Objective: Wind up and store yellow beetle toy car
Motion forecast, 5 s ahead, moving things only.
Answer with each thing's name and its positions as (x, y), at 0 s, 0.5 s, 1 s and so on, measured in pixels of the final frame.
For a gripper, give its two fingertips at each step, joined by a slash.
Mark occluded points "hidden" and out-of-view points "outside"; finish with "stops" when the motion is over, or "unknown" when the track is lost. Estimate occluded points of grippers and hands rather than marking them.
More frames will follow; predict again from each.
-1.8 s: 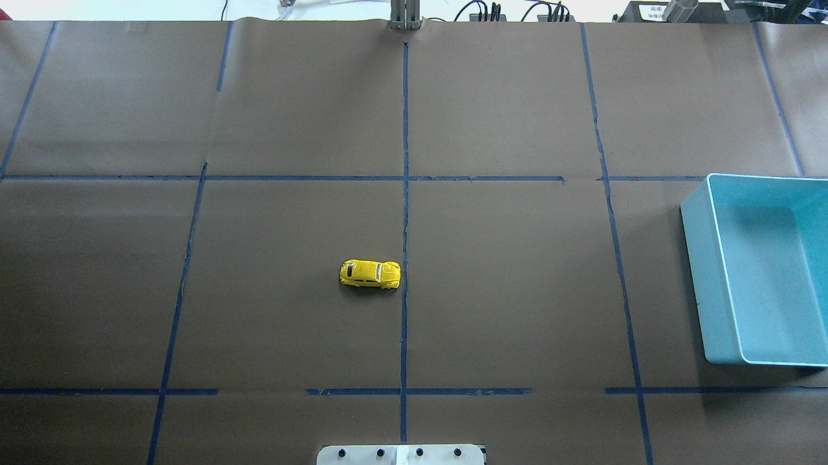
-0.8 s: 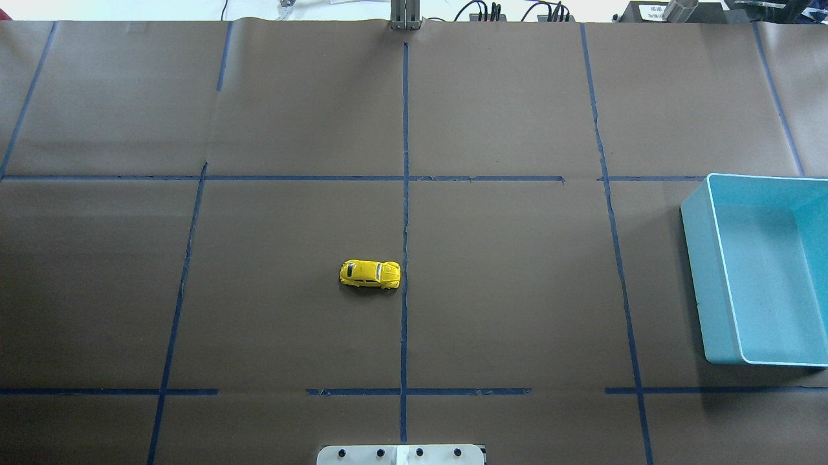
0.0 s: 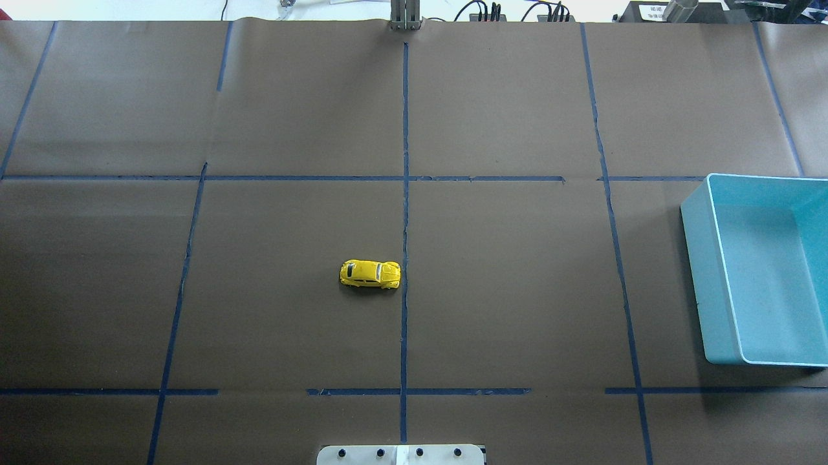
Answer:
robot's left gripper: outside outside outside (64, 106)/(102, 147) (187, 157)/(207, 205) (271, 203)/(276, 254) (311, 225)/(310, 276) (351, 234)/(351, 284) (369, 243)/(368, 291) (380, 251)/(378, 298) (387, 254)/(385, 301)

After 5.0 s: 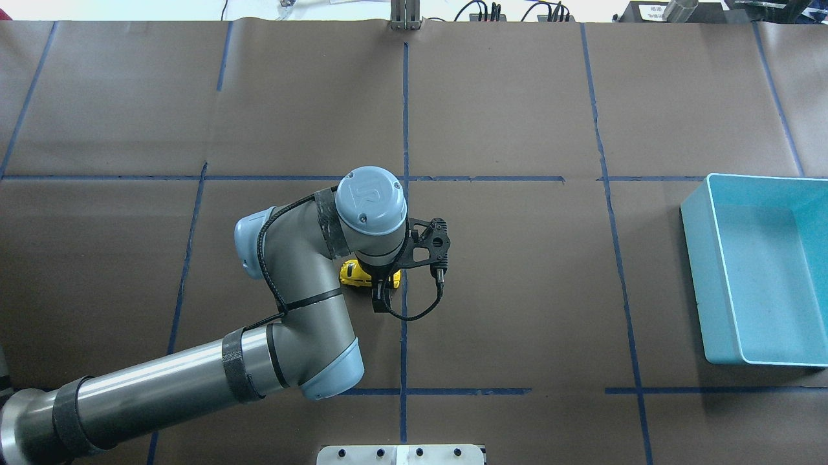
yellow beetle toy car: (370, 274) (370, 274) (370, 274) (370, 274) (362, 270) (365, 257) (373, 254) (373, 253) (352, 253) (321, 250) (322, 248)
robot's left gripper: (387, 254)/(385, 301) (388, 258)/(386, 304) (390, 259)/(387, 302) (389, 264)/(387, 296) (383, 261)/(382, 287) (386, 248)/(385, 273) (395, 242)/(393, 268) (394, 241)/(392, 267) (377, 242)/(375, 267) (342, 239)/(339, 264) (313, 230)/(311, 261)

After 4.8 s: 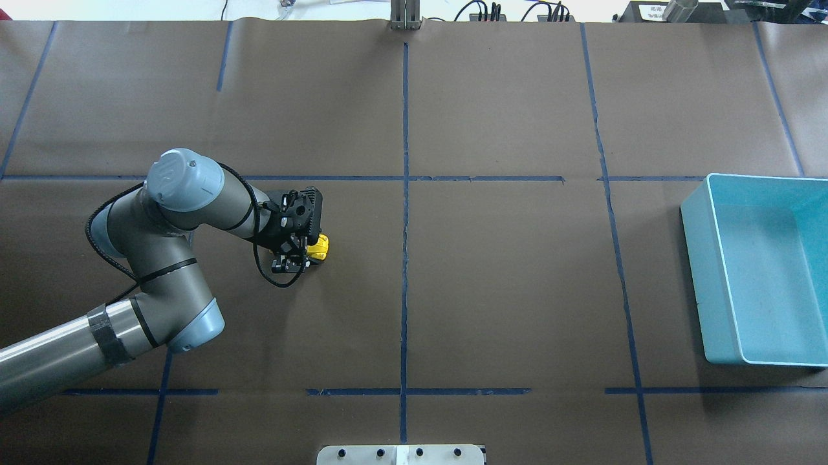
yellow beetle toy car: (299, 247) (369, 252) (532, 268) (652, 279) stops
robot's left gripper: (319, 234)/(316, 261) (302, 220)/(302, 264) (269, 213)/(275, 257) (198, 200)/(209, 240) (100, 184)/(126, 216) outside/(35, 184) outside outside outside stops

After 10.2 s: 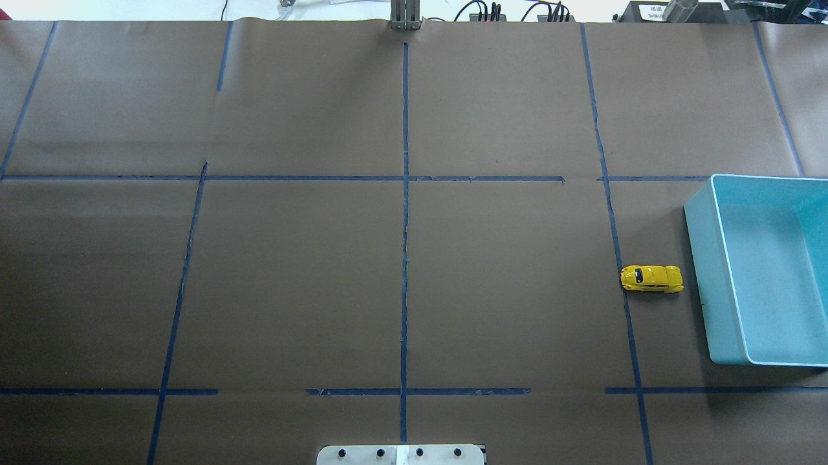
robot's right gripper: outside outside outside outside (740, 236)/(763, 199) (668, 276)/(674, 227) (658, 283)/(655, 234) (647, 293)/(643, 246) (647, 299)/(642, 253) (651, 302)/(646, 257) (648, 288)/(645, 260)

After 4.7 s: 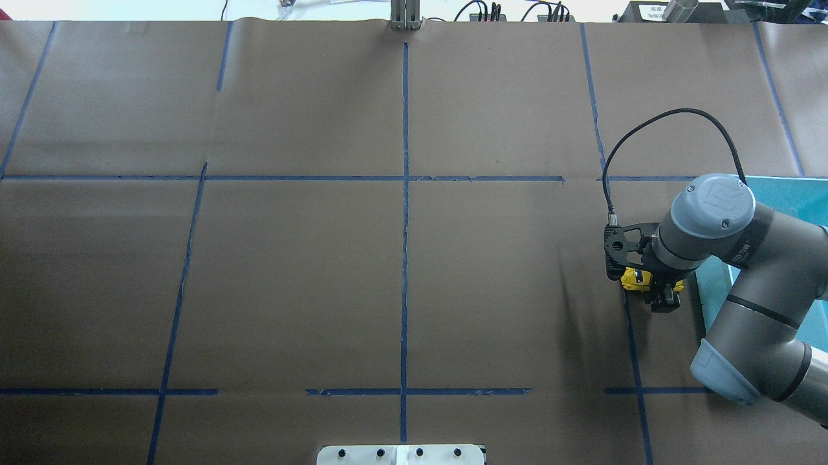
yellow beetle toy car: (652, 279) (650, 271) (680, 258) (749, 253) (776, 254) (768, 258) (761, 261) stops
robot's right gripper: (650, 300)/(646, 260) (647, 282)/(645, 258) (669, 270)/(666, 245) (760, 260)/(752, 233) (779, 264)/(770, 240) (772, 268)/(765, 245) (762, 272)/(755, 250) (757, 273)/(751, 251) (759, 283)/(747, 240) (814, 271)/(808, 221) outside

